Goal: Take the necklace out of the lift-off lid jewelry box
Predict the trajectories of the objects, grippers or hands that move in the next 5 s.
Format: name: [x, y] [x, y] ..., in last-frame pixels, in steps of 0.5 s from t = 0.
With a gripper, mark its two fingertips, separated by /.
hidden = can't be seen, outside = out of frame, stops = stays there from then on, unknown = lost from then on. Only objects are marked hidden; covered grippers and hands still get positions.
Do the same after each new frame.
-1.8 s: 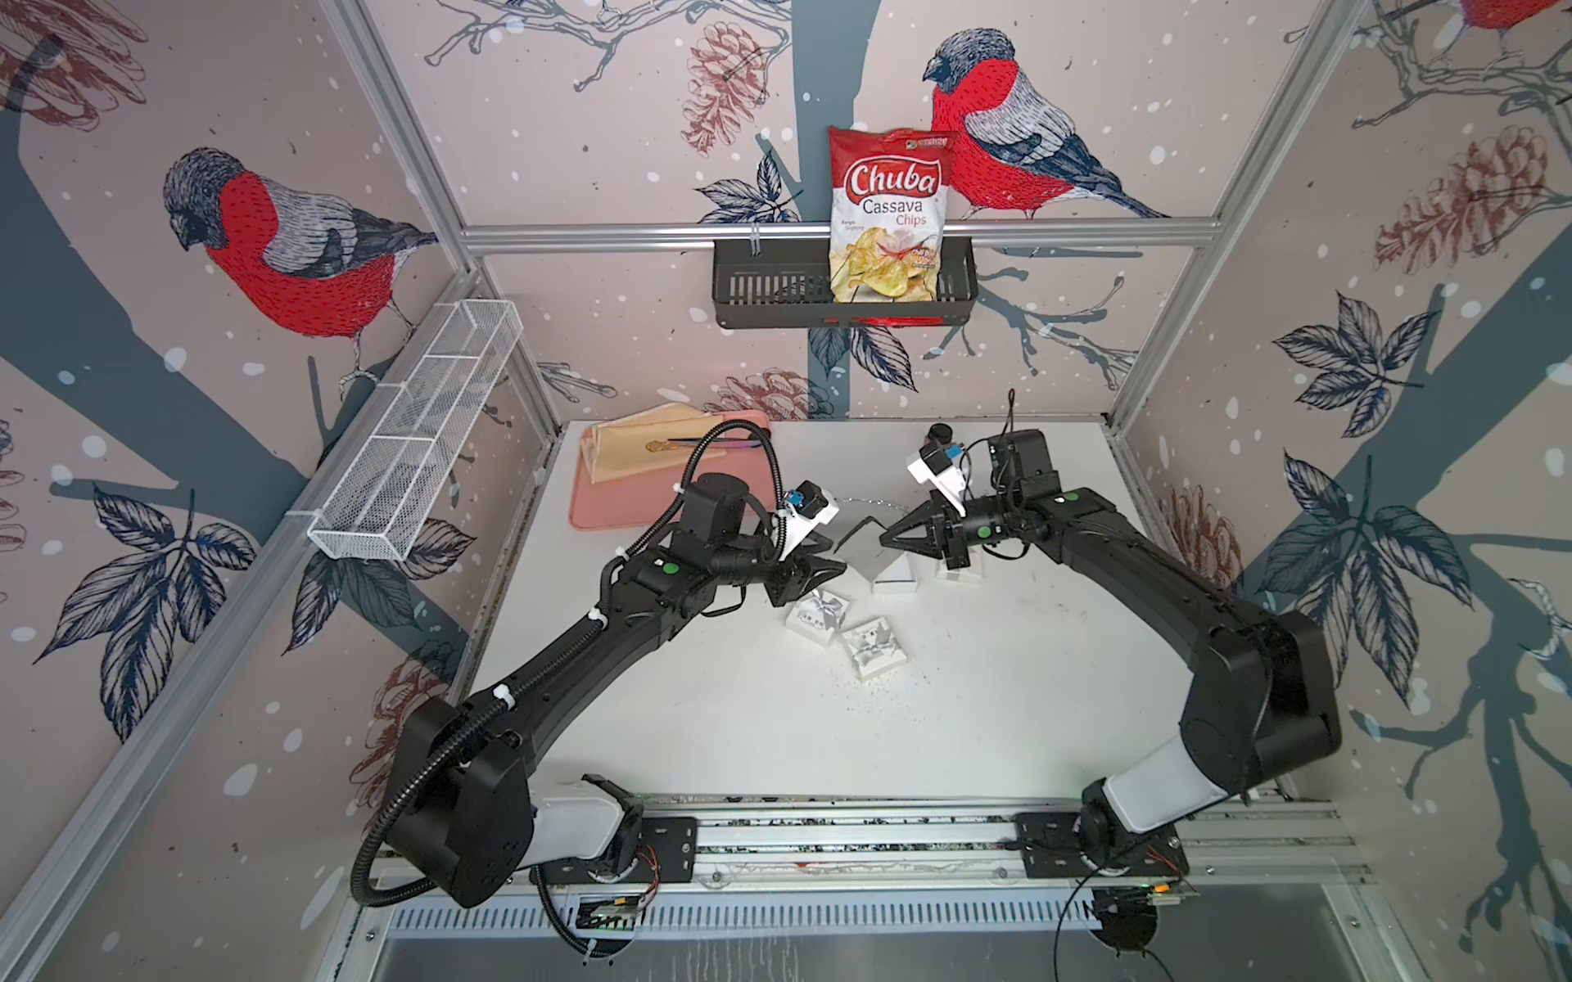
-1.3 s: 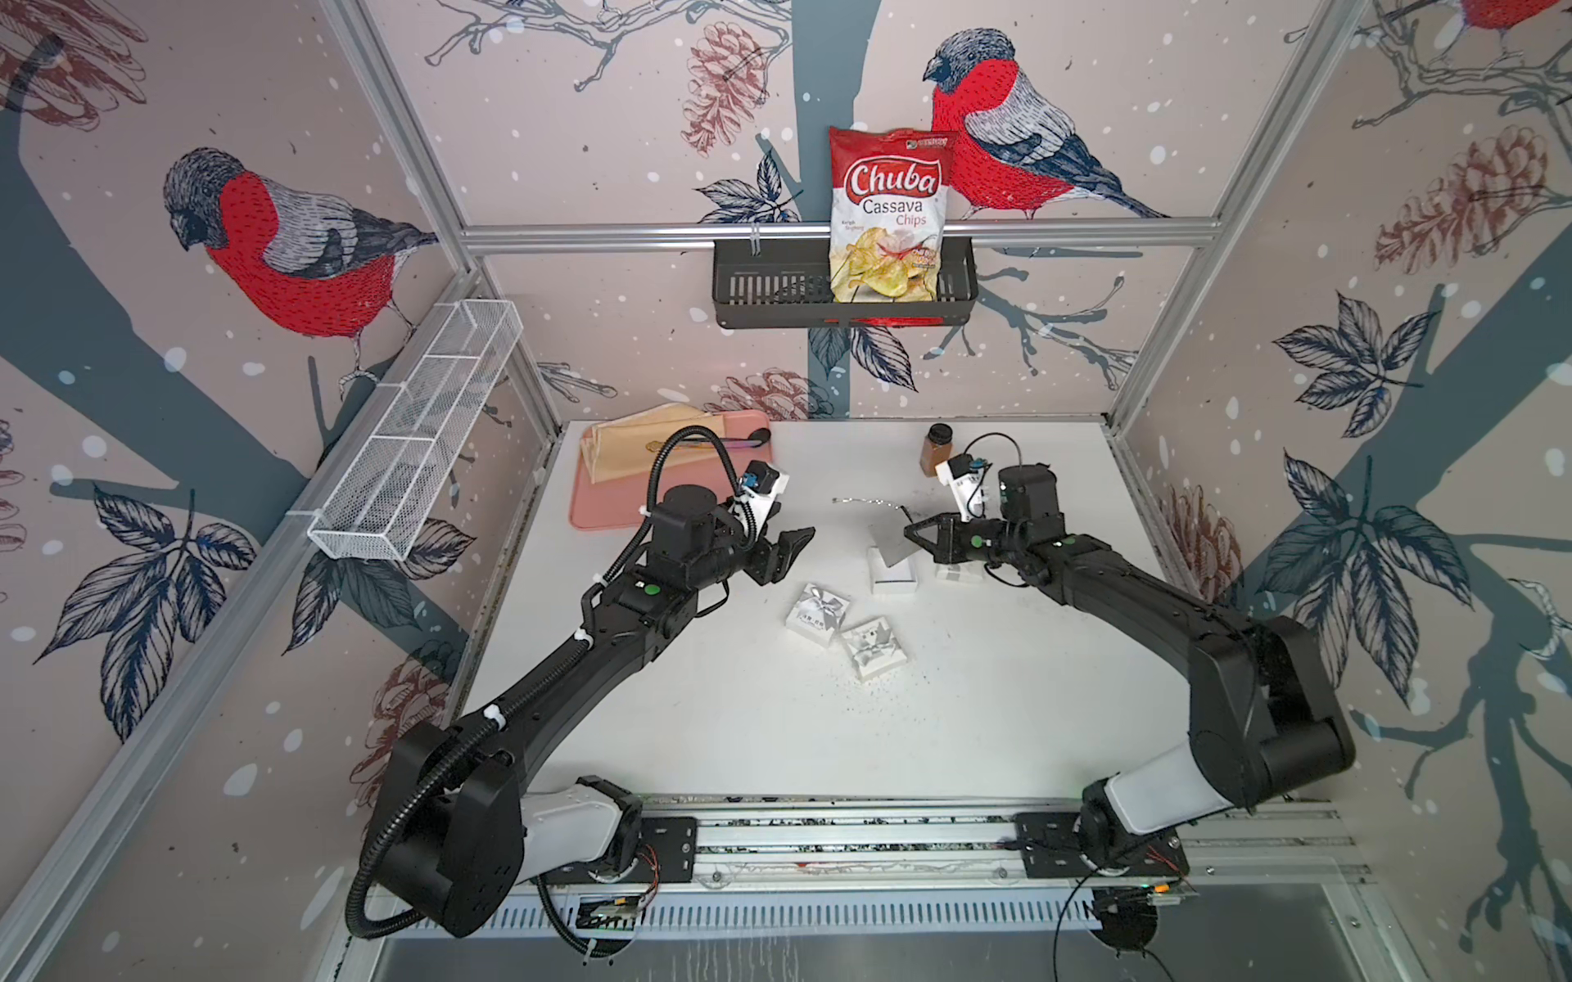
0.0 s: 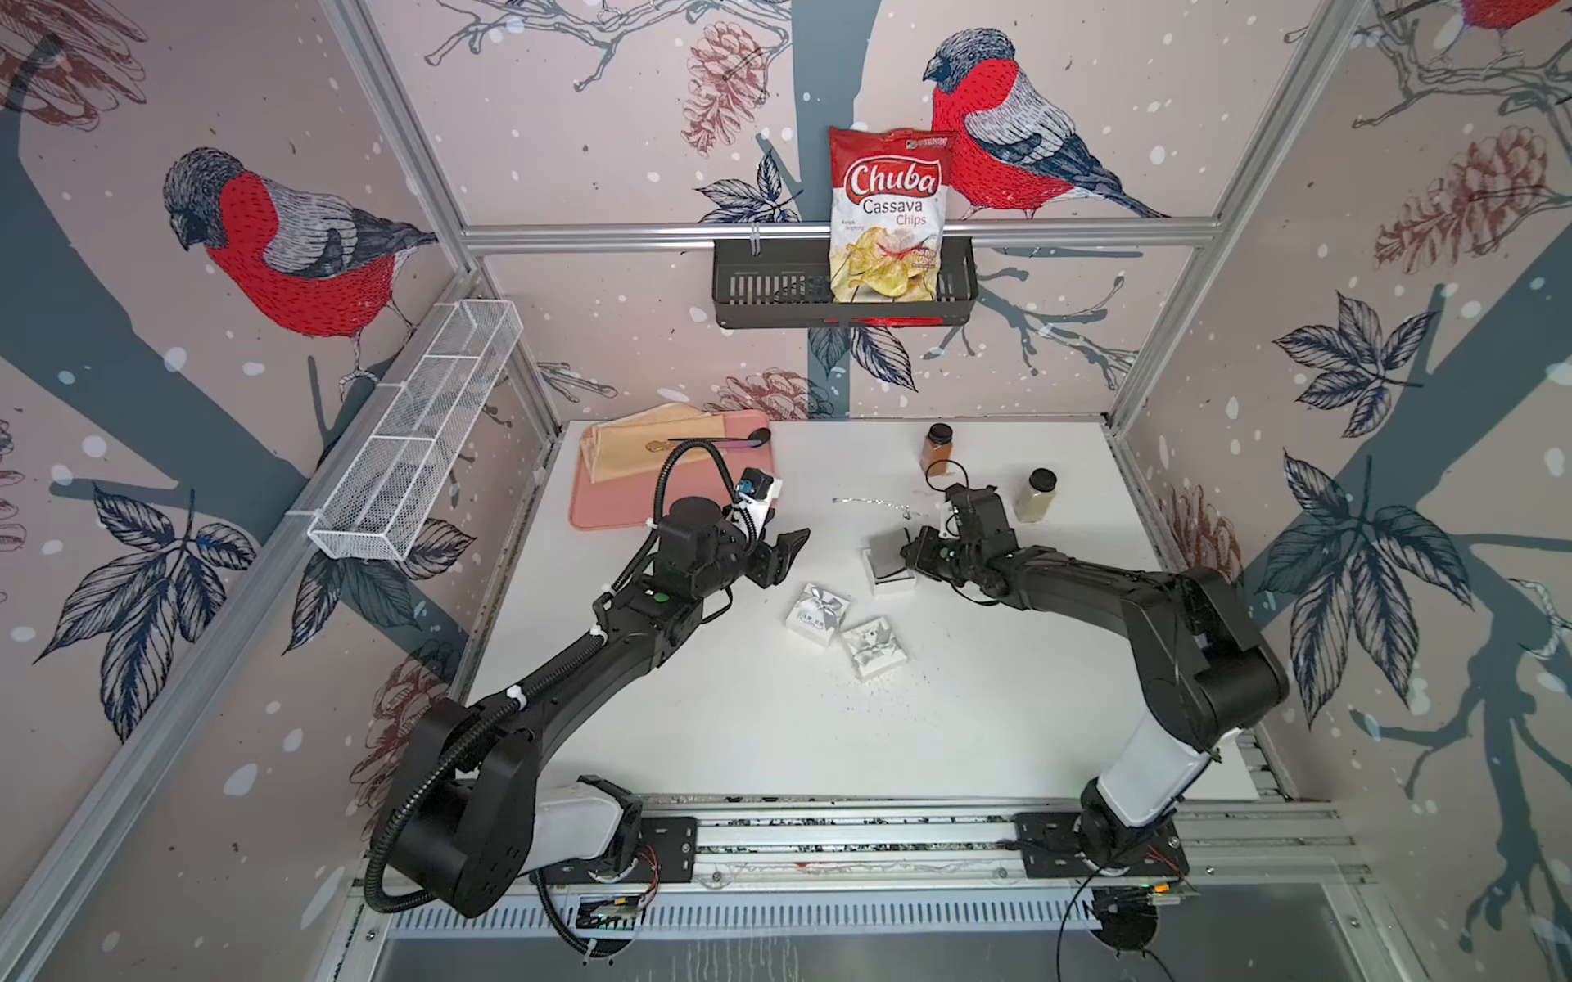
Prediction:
robot's left gripper: [775, 512]/[807, 533] [784, 522]/[814, 541] [790, 524]/[818, 543] [797, 527]/[824, 545] [800, 529]/[826, 548] [837, 560]/[852, 572] [844, 555]/[859, 569] [834, 543]/[856, 562] [811, 535]/[837, 557] [804, 534]/[830, 555] [782, 524]/[812, 542]

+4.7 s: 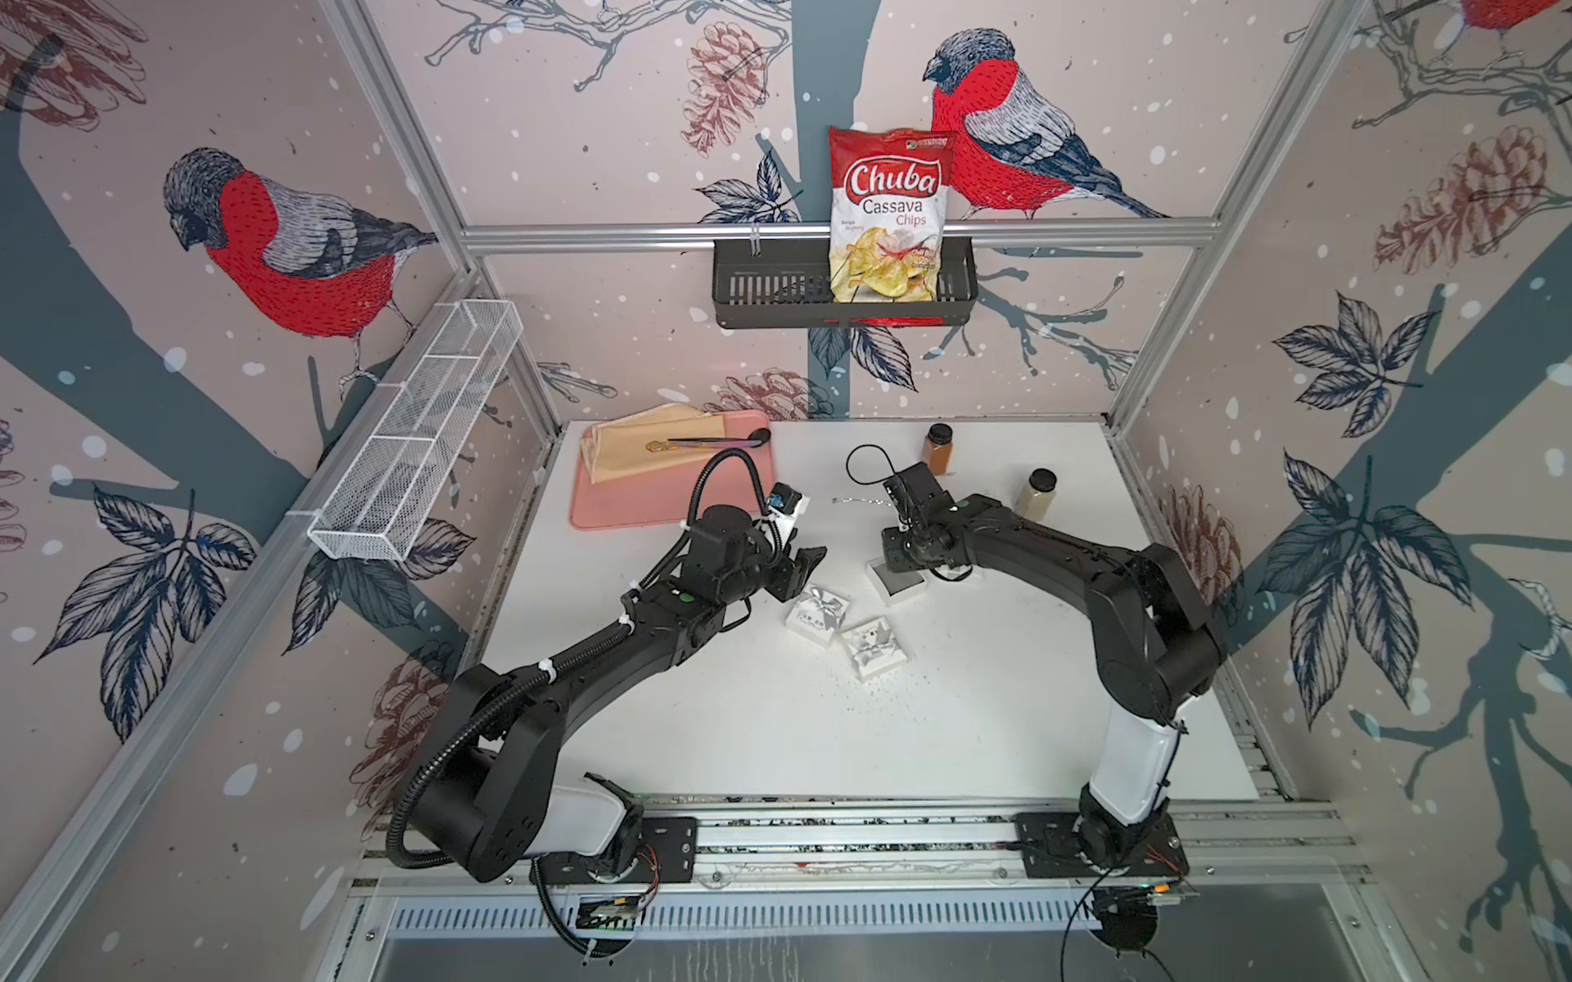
white box lid with silver bow: [958, 560] [958, 560] [958, 560] [958, 560] [958, 560] [958, 560] [958, 560] [958, 560] [958, 560] [945, 559] [914, 565]
robot's left gripper: [798, 532]/[824, 551] [773, 522]/[804, 539] stops
robot's right gripper: [897, 553]/[904, 552] [902, 571]/[905, 570] [905, 579]/[906, 578] [905, 564]/[912, 563] [895, 559]/[899, 559] [896, 533]/[937, 527] [932, 544]/[986, 545] [938, 555]/[987, 558] [938, 558]/[980, 560] [935, 552]/[974, 549] [882, 563]/[916, 546]

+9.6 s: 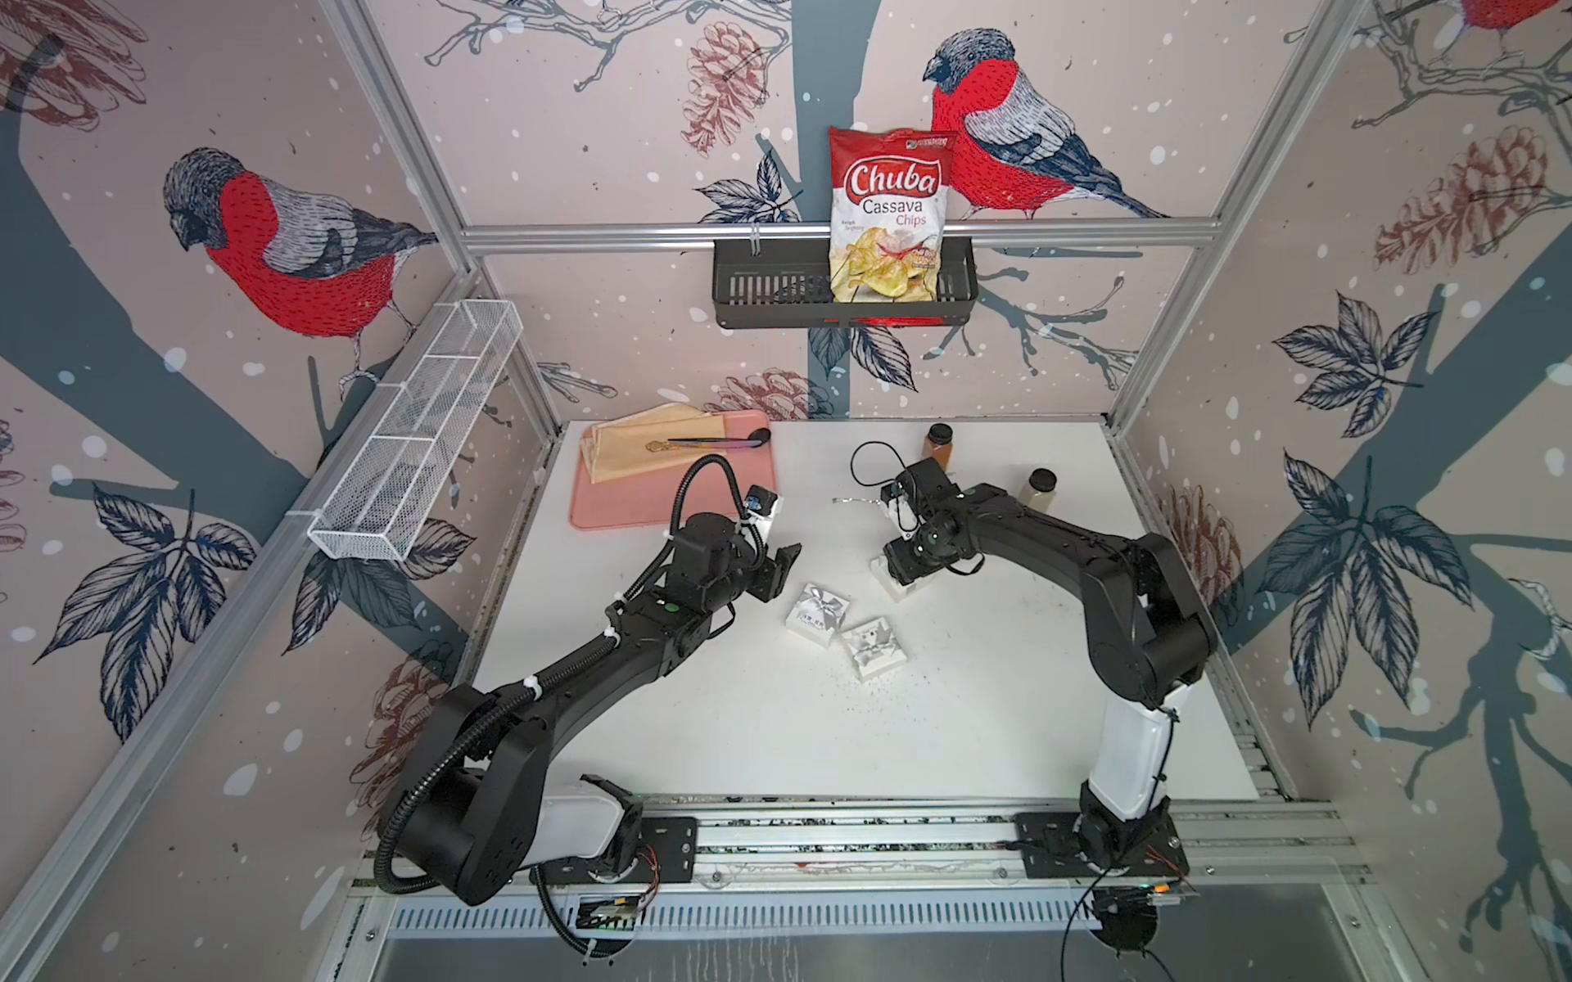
white jewelry box base: [899, 574] [898, 576] [901, 575] [925, 565] [948, 555] [958, 557] [960, 557] [960, 557] [960, 557] [960, 557] hidden
white box lid with silver bow: [899, 570] [898, 571] [901, 570] [925, 560] [948, 550] [958, 550] [960, 550] [960, 550] [960, 550] [960, 550] hidden
white box lid with silver bow: [872, 646] [872, 646] [872, 646] [872, 646] [872, 646] [872, 646] [872, 650] [872, 653] [872, 653] [884, 628] [888, 553]
white box base with grey foam: [872, 653] [872, 653] [872, 653] [872, 653] [872, 653] [872, 653] [872, 655] [872, 658] [872, 658] [884, 633] [883, 555]
robot's left gripper: [768, 530]/[799, 548] [768, 529]/[799, 546] [767, 527]/[799, 545] [770, 526]/[802, 544] [772, 528]/[804, 546] [738, 514]/[781, 531] [716, 512]/[763, 525] [717, 514]/[763, 527] [716, 516]/[762, 528] [731, 514]/[775, 529] [796, 504]/[824, 530]
robot's right gripper: [891, 573]/[919, 560] [885, 572]/[922, 554] [878, 576]/[919, 554] [917, 570]/[956, 560] [931, 554]/[979, 544] [869, 601]/[916, 579] [842, 653]/[887, 626] [845, 658]/[890, 634] [849, 659]/[890, 635] [863, 632]/[901, 616] [879, 536]/[910, 527]

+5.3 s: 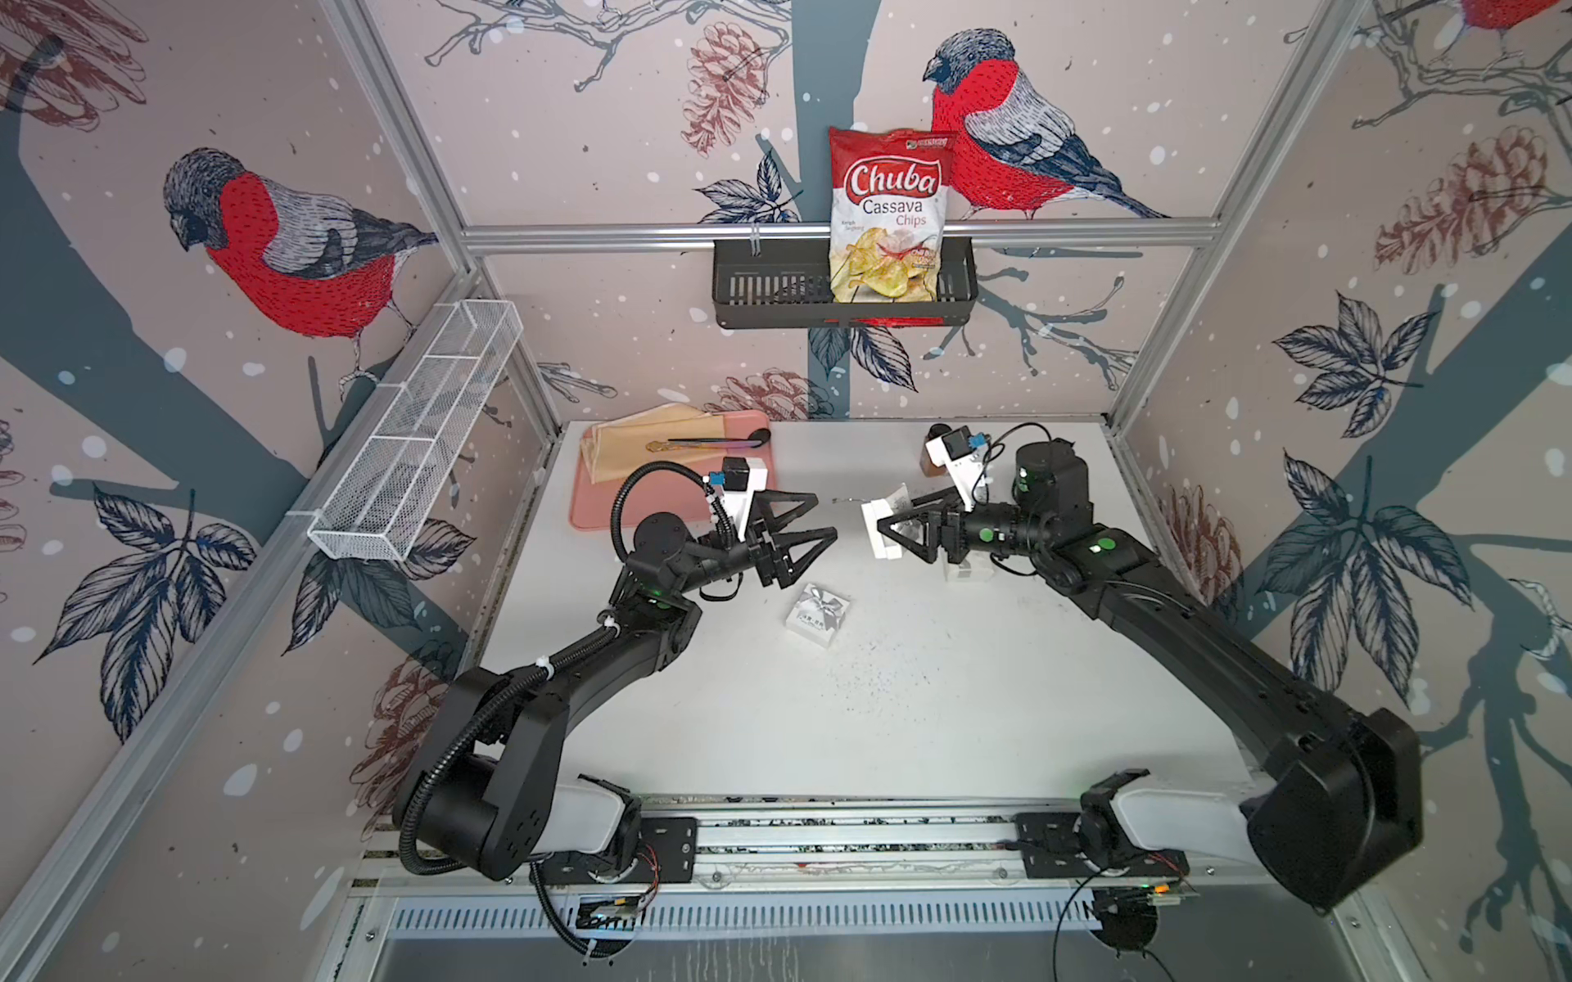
white box lid with silver bow: [887, 525] [887, 527] [887, 528] [883, 530] [883, 530] [891, 533] [912, 557] [933, 582] [947, 597] stops
robot's left gripper: [815, 498]/[834, 532] [853, 504]/[862, 547] [864, 506]/[867, 551] [870, 507]/[871, 551] [870, 511]/[871, 545] [869, 511]/[871, 542] [865, 509]/[868, 544] [865, 503]/[868, 538] [864, 503]/[868, 538] [862, 506]/[864, 543] [863, 513]/[861, 553]
robot's right gripper: [880, 523]/[899, 509] [882, 534]/[887, 510] [884, 538]/[884, 510] [880, 542]/[878, 515] [878, 541]/[878, 513] [892, 534]/[894, 507] [910, 526]/[926, 510] [907, 584]/[937, 585] [924, 599]/[965, 600] [928, 573]/[966, 574] [919, 516]/[924, 504]

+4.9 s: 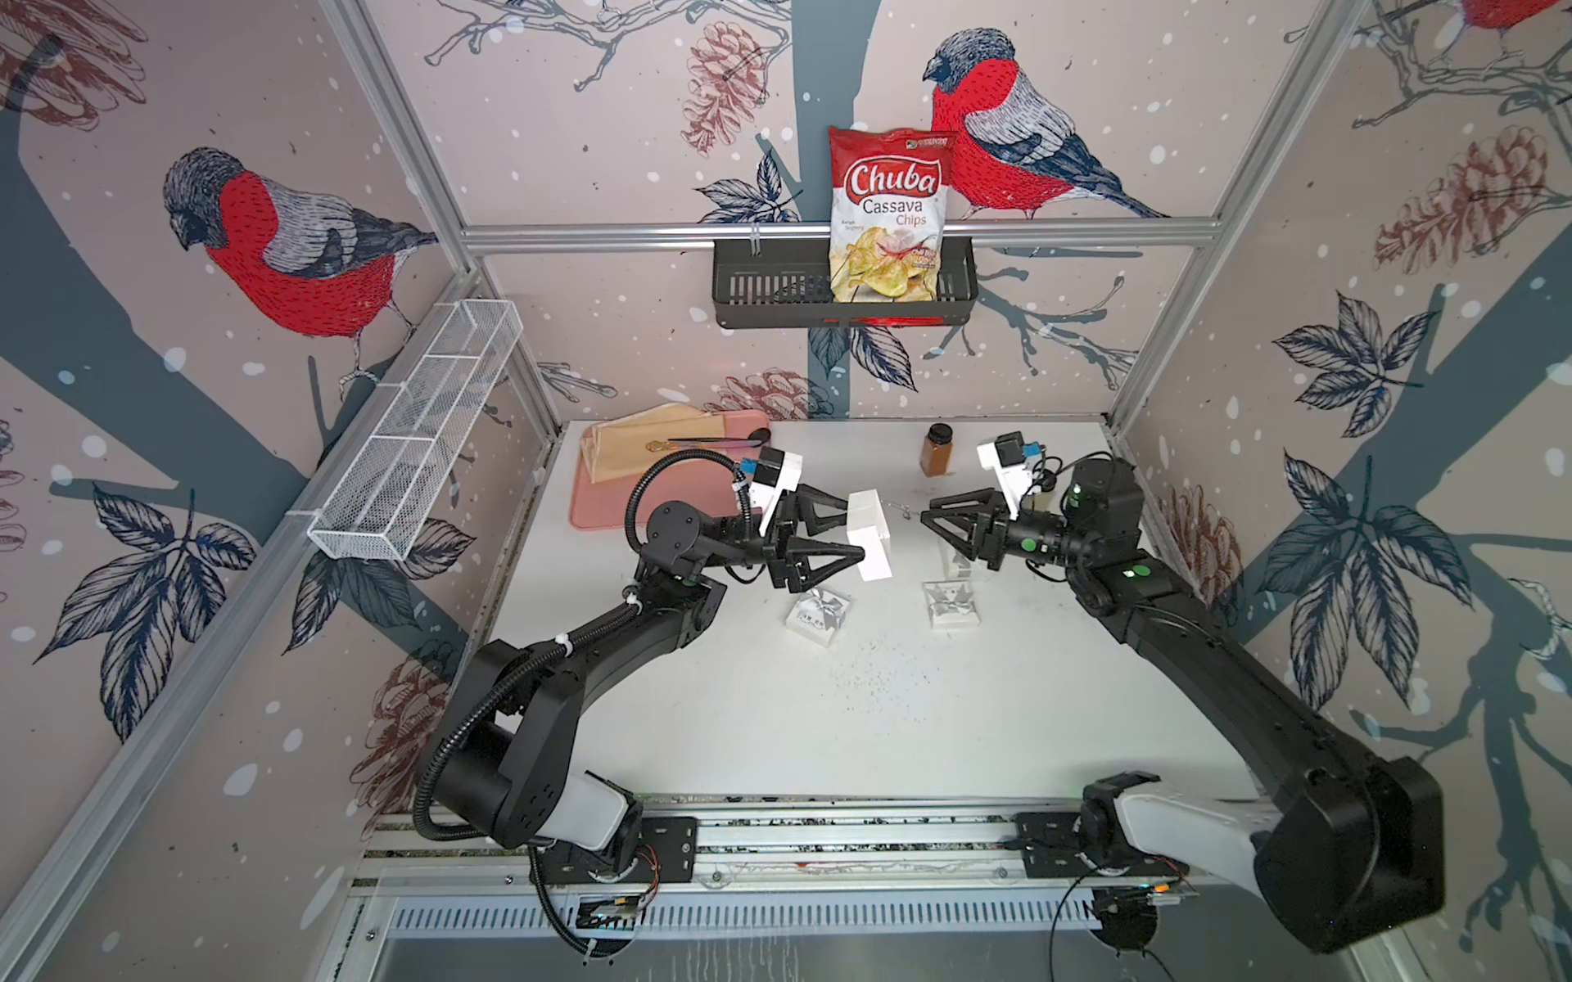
white box base with grey foam: [867, 535] [867, 537] [867, 538] [866, 540] [876, 527] [893, 533] [890, 594] [891, 621] stops
robot's left gripper: [863, 512]/[861, 551] [863, 512]/[861, 553] [863, 515]/[861, 555] [863, 516]/[861, 557] [861, 509]/[862, 558] [819, 477]/[847, 515] [784, 480]/[821, 510] [778, 493]/[816, 523] [785, 505]/[818, 538] [797, 527]/[823, 563] [818, 536]/[834, 561]
robot's right gripper: [922, 516]/[930, 506] [897, 530]/[897, 516] [882, 525]/[883, 515] [876, 526]/[876, 525] [889, 519]/[889, 519] [916, 523]/[916, 523] [909, 607]/[910, 607] [904, 612]/[919, 607] [882, 616]/[899, 609] [881, 624]/[894, 619] [889, 609]/[892, 608]

